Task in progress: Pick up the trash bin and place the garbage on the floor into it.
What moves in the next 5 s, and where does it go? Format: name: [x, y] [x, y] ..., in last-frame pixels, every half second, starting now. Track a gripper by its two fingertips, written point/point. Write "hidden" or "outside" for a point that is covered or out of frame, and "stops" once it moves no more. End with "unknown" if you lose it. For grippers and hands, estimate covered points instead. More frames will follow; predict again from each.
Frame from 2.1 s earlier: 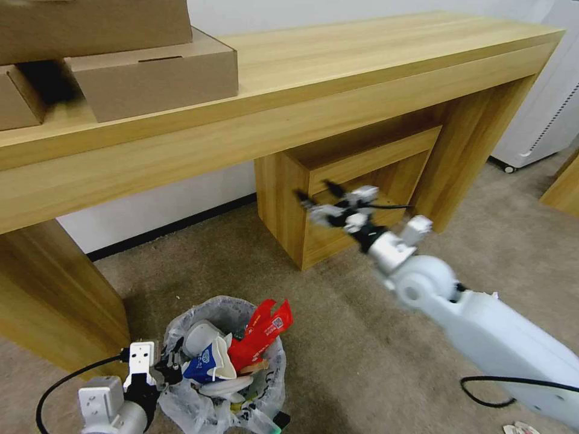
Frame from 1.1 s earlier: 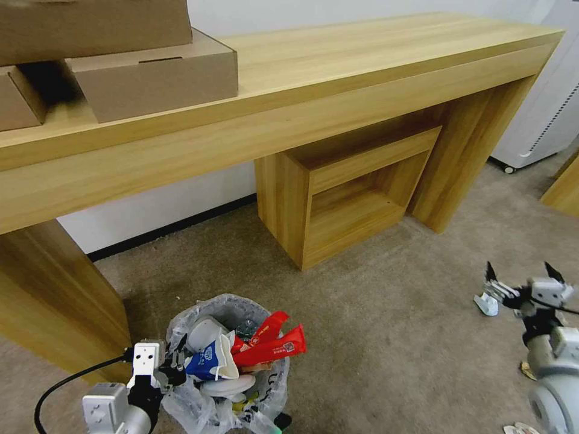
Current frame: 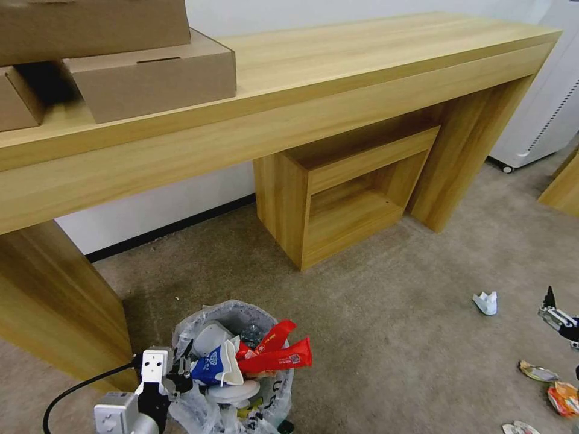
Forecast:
crumpled white printed paper: [522, 431] [493, 403] [440, 361] [393, 333] [367, 322] [368, 325] [369, 327] [372, 336] [380, 363] [386, 388] [389, 398]
robot's left gripper: [190, 342]/[190, 342] [191, 345]/[192, 345] [194, 349]/[194, 349] [196, 354]/[196, 354] [190, 348]/[191, 348] [190, 346]/[191, 346] [191, 347]/[191, 347] [191, 347]/[191, 347] [191, 347]/[191, 347] [191, 352]/[191, 352] [191, 354]/[191, 354]
robot's right gripper: outside/[555, 289] outside/[559, 287] outside/[556, 286] outside/[557, 287] outside/[560, 278] outside/[556, 268] outside/[520, 261] [577, 266]/[509, 264] [564, 266]/[499, 265] [554, 261]/[491, 262] [560, 259]/[496, 260]

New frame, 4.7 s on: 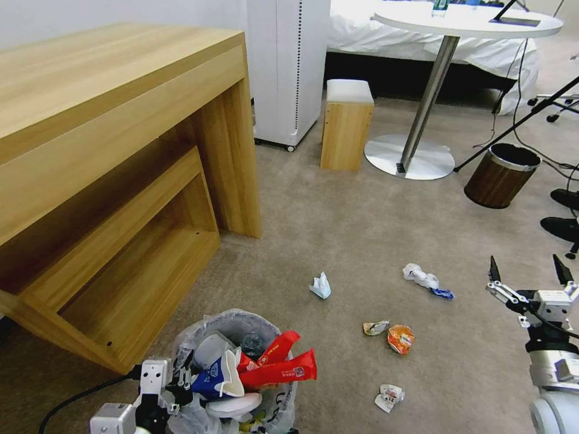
trash bin with plastic liner: [233, 377] [234, 380] [233, 382] [233, 383] [232, 382] [229, 379] [223, 382] [220, 387] [217, 392] [218, 396] [219, 399]
crumpled white printed paper: [389, 398] [389, 398] [381, 398] [371, 397] stops
robot's left gripper: [191, 354]/[191, 354] [192, 355]/[192, 355] [191, 358]/[191, 358] [191, 359]/[191, 359] [190, 357]/[190, 357] [187, 355]/[187, 355] [181, 357]/[181, 357] [179, 365]/[179, 365] [175, 371]/[175, 371] [177, 375]/[177, 375] [178, 377]/[178, 377]
robot's right gripper: [557, 258]/[493, 259] [559, 261]/[496, 261] [551, 263]/[490, 262] [546, 261]/[486, 261] [540, 258]/[481, 258] [528, 242]/[469, 243] [500, 294]/[451, 294] [428, 301]/[393, 305] [396, 353]/[362, 353] [401, 371]/[366, 371] [402, 377]/[368, 379]

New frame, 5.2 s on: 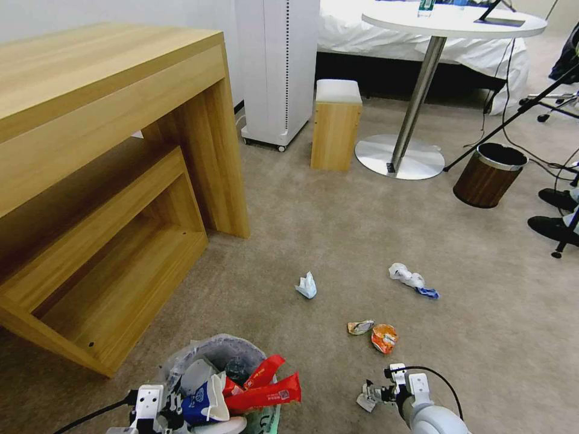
crumpled white printed paper: [371, 397] [371, 397] [371, 397] [371, 397] [371, 397] [371, 397] [371, 397] [370, 398] [371, 398] [372, 391] [374, 382]
robot's left gripper: [178, 378]/[179, 378] [178, 380]/[179, 380] [179, 381]/[179, 381] [180, 383]/[180, 383] [180, 383]/[180, 383] [180, 383]/[180, 383] [180, 384]/[180, 384] [180, 386]/[180, 386] [181, 389]/[182, 389] stops
robot's right gripper: [402, 378]/[368, 380] [395, 380]/[362, 382] [387, 381]/[354, 383] [387, 388]/[354, 390] [389, 390]/[356, 393] [382, 375]/[366, 377] [382, 381]/[363, 382] [387, 391]/[354, 394] [389, 395]/[356, 399] [385, 387]/[362, 389] [375, 372]/[370, 373]

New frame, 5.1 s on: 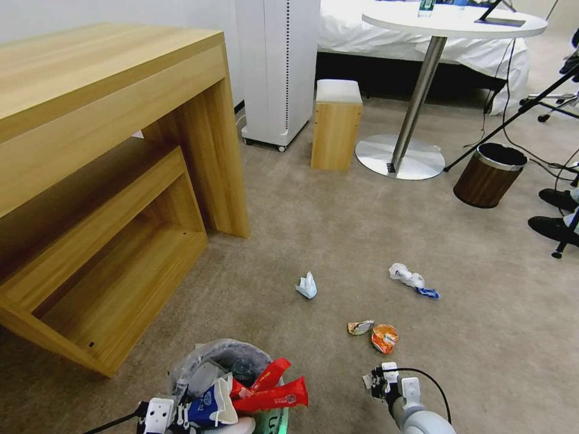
trash bin with plastic liner: [228, 403] [227, 398] [223, 377] [226, 364] [223, 363] [221, 366] [218, 369] [218, 371] [218, 371] [214, 366] [210, 361]
crumpled white printed paper: [375, 380] [371, 349] [352, 284] [302, 276] [233, 271] [211, 297] [211, 297] [221, 278] [202, 266] [196, 297] [190, 328]
robot's left gripper: [185, 390]/[185, 390] [186, 384]/[186, 384] [178, 355]/[178, 355] [182, 339]/[183, 339] [183, 337]/[183, 337] [181, 336]/[181, 336] [179, 341]/[179, 341] [178, 346]/[178, 346] [177, 344]/[178, 344] [170, 336]/[170, 336] [167, 331]/[168, 331]
robot's right gripper: [374, 372]/[372, 373] [371, 349]/[371, 349] [358, 275]/[358, 275] [309, 273]/[309, 274] [243, 256]/[242, 256] [213, 283]/[213, 283] [213, 294]/[207, 308] [221, 273]/[206, 310] [204, 263]/[186, 309] [178, 287]/[150, 332] [179, 311]/[147, 352]

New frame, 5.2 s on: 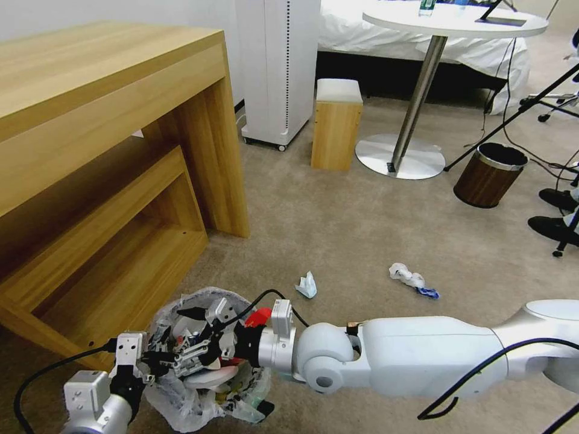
trash bin with plastic liner: [209, 359] [209, 359] [208, 358] [204, 353] [199, 348] [195, 343] [202, 343] [210, 343] [214, 343] [218, 342] [223, 345]
crumpled white printed paper: [188, 340] [186, 343] [183, 346] [177, 343] [172, 340] [168, 336] [175, 336] [182, 336] [186, 337] [189, 337] [194, 338]
robot's left gripper: [167, 331]/[168, 331] [168, 333]/[168, 333] [171, 329]/[171, 329] [162, 322]/[163, 322] [155, 323]/[155, 323] [145, 322]/[145, 322] [154, 327]/[155, 327] [164, 326]/[164, 326] [165, 322]/[165, 322] [171, 322]/[171, 322] [173, 325]/[173, 325]
robot's right gripper: [181, 313]/[149, 354] [199, 246]/[168, 282] [373, 226]/[340, 235] [432, 248]/[393, 251] [460, 267]/[417, 265] [455, 310]/[413, 303] [470, 318]/[425, 310] [487, 306]/[440, 299] [516, 293]/[460, 285] [515, 300]/[458, 291] [505, 302]/[450, 292]

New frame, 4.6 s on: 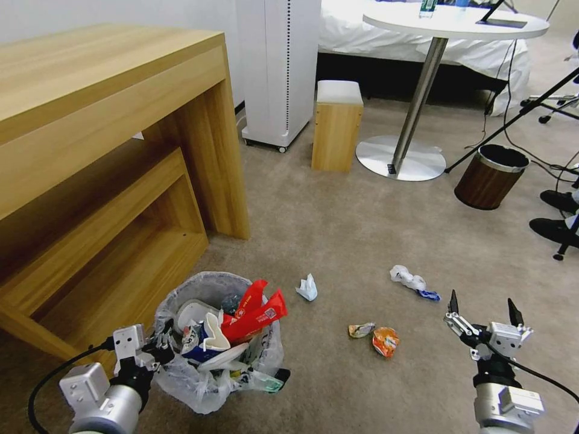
trash bin with plastic liner: [219, 342] [223, 345] [227, 350] [232, 354] [239, 359] [241, 361] [210, 356] [171, 343] [160, 340] [167, 345] [177, 351]
crumpled white printed paper: [190, 336] [194, 338] [197, 344] [202, 347] [209, 351] [212, 353] [182, 350] [141, 339] [131, 336] [139, 340] [150, 346]
robot's left gripper: [170, 322]/[170, 322] [174, 325]/[174, 325] [177, 328]/[177, 328] [181, 330]/[182, 330] [190, 336]/[190, 336] [195, 339]/[195, 339] [181, 339]/[181, 339] [120, 324]/[120, 324] [106, 320]/[106, 320] [118, 329]/[118, 329] [129, 331]/[130, 331]
robot's right gripper: [513, 302]/[456, 292] [501, 302]/[447, 293] [506, 306]/[451, 297] [494, 309]/[442, 300] [486, 307]/[435, 299] [486, 305]/[434, 298] [477, 303]/[427, 301] [474, 281]/[426, 288] [425, 288]/[388, 298] [396, 318]/[364, 332] [398, 346]/[366, 360]

